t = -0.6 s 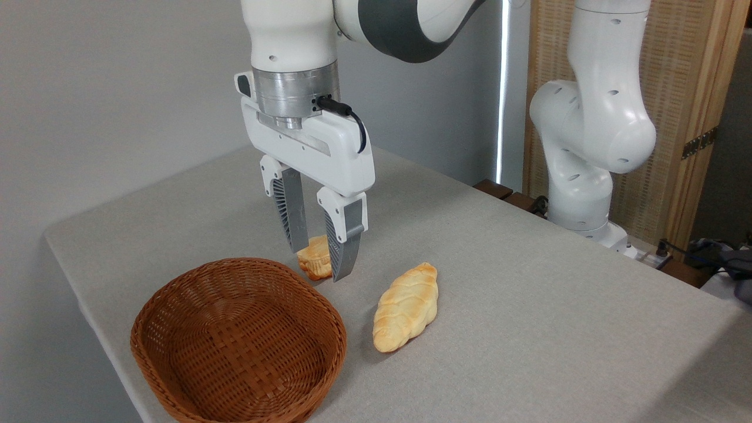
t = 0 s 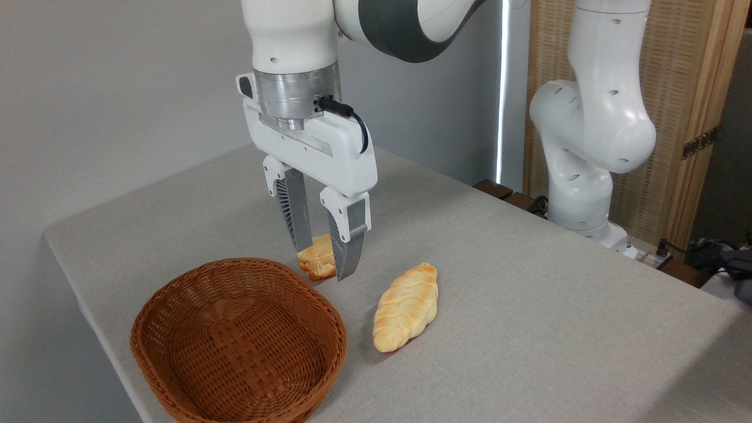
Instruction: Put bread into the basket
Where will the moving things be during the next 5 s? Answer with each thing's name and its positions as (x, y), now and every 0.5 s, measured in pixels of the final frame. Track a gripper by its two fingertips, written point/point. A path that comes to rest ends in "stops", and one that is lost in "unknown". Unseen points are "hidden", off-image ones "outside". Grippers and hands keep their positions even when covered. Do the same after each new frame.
small round bread roll: (322, 256) (322, 256) (322, 256) (322, 255) (321, 253) (321, 252) (321, 255) (316, 241) (276, 215) (252, 260) (239, 320)
robot gripper: (302, 250)/(343, 278) (309, 232)/(340, 260) (315, 217)/(337, 244) (318, 226)/(333, 252) (321, 237)/(333, 264) (323, 247)/(333, 272) (324, 253)/(330, 268) (320, 239)/(325, 253) (280, 214)/(288, 228) (253, 255)/(265, 273) (246, 266)/(264, 294)

